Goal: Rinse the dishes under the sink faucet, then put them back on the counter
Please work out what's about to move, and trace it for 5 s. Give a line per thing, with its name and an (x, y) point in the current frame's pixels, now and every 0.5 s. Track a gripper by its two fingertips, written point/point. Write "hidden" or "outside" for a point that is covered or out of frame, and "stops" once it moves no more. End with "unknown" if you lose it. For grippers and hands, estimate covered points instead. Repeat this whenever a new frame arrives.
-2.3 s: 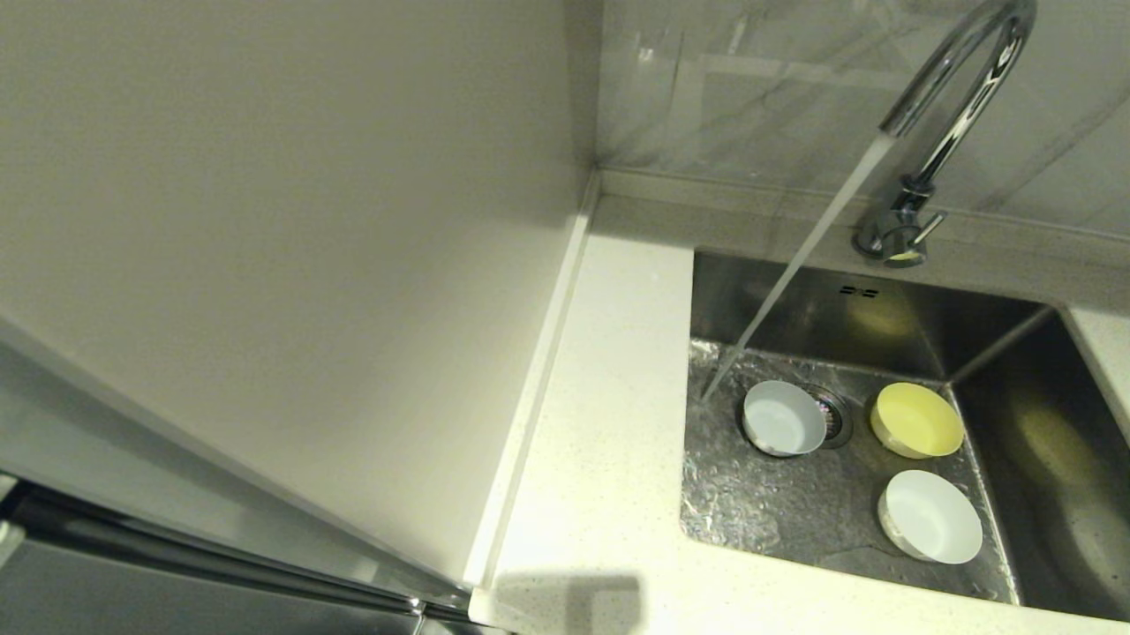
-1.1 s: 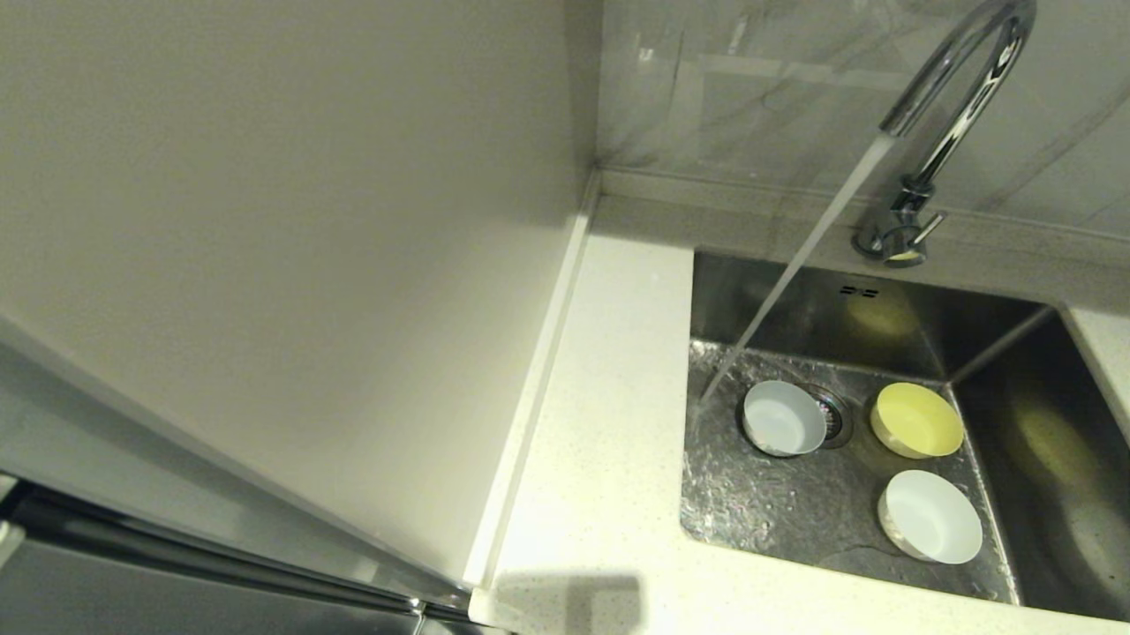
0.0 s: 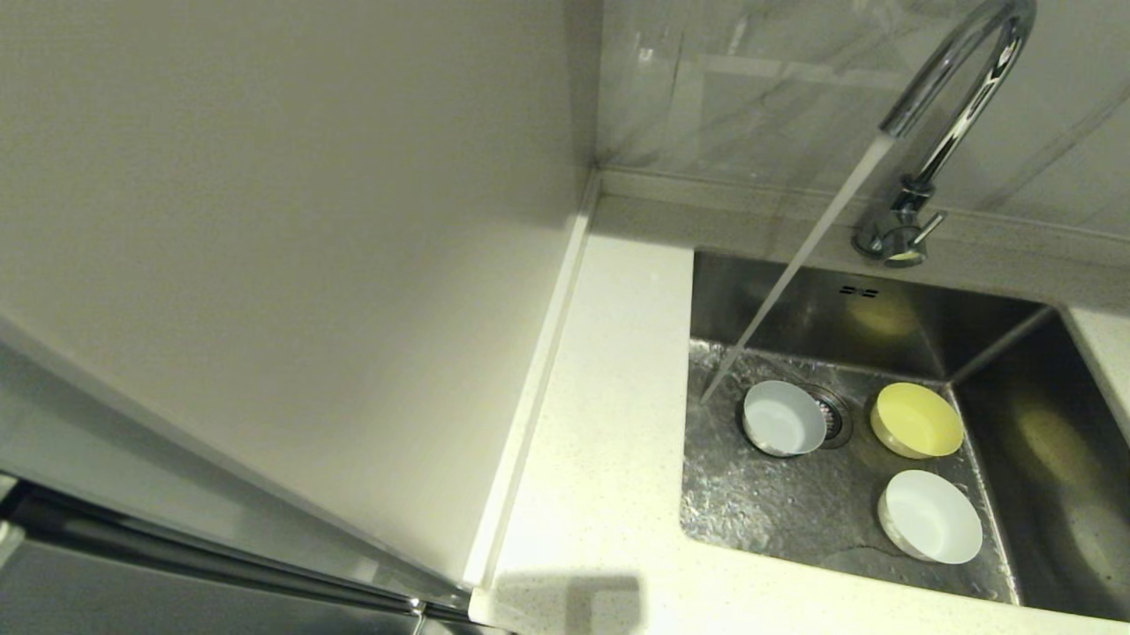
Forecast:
robot's right gripper: outside outside outside (1028, 301)/(1029, 302) (1040, 277)/(1040, 278) (988, 294)/(987, 295) (909, 285)/(908, 286) (894, 258)/(893, 259) (892, 246)/(891, 247) (912, 245)/(912, 245) (935, 204)/(936, 205)

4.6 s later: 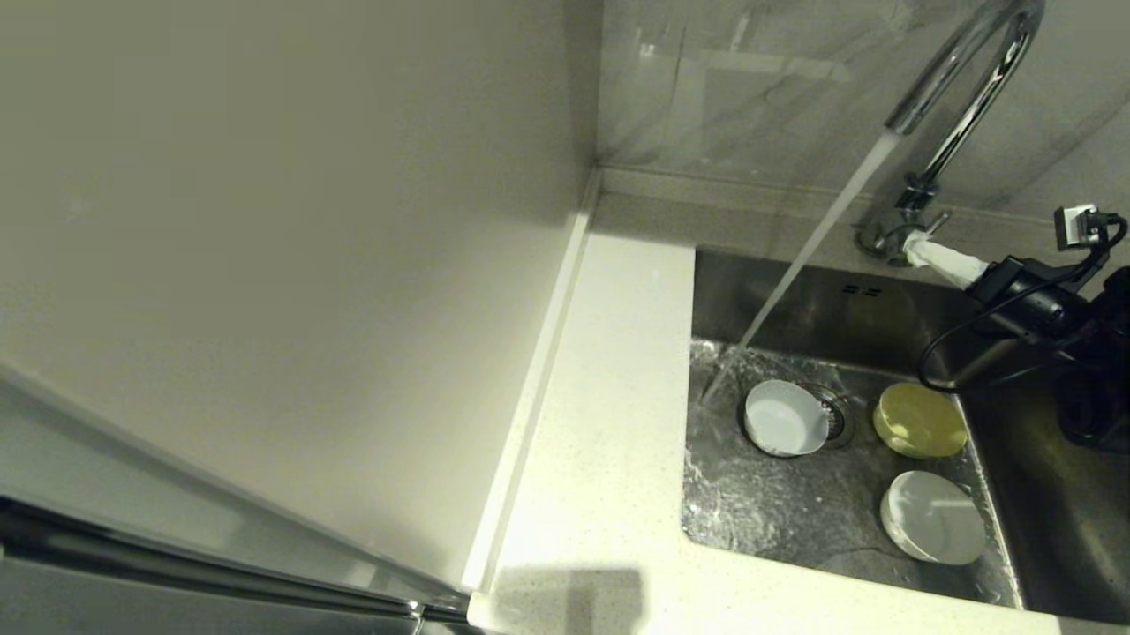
chrome faucet handle: (927, 235) (943, 233) stops
robot's right gripper: (912, 244)/(912, 244) (944, 194)/(944, 195) (976, 185)/(975, 186) (1036, 188)/(1036, 189) (1086, 251)/(1086, 253) (1091, 463)/(1093, 466) outside (1059, 462)/(1062, 462) (916, 430)/(962, 430) (856, 402)/(927, 398) (847, 412)/(923, 410)

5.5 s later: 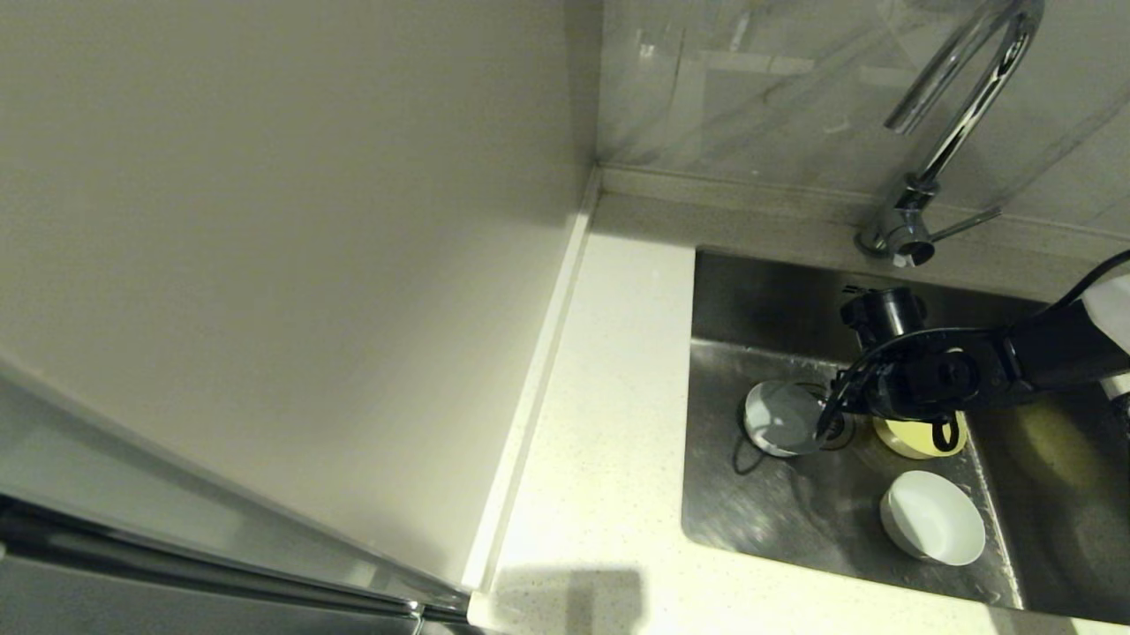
yellow bowl: (918, 420) (918, 420) (918, 420) (918, 420) (918, 420) (928, 431) (932, 425) (935, 414) (937, 404) (957, 384) (971, 372)
robot's right gripper: (841, 394)/(917, 405) (853, 403)/(929, 421) (836, 395)/(904, 414) (853, 396)/(921, 416) (856, 402)/(917, 420) (884, 411)/(890, 413) (877, 399)/(878, 400) (873, 379)/(874, 380) (945, 355)/(945, 357) (987, 341)/(986, 343) (1040, 283)/(1039, 285)

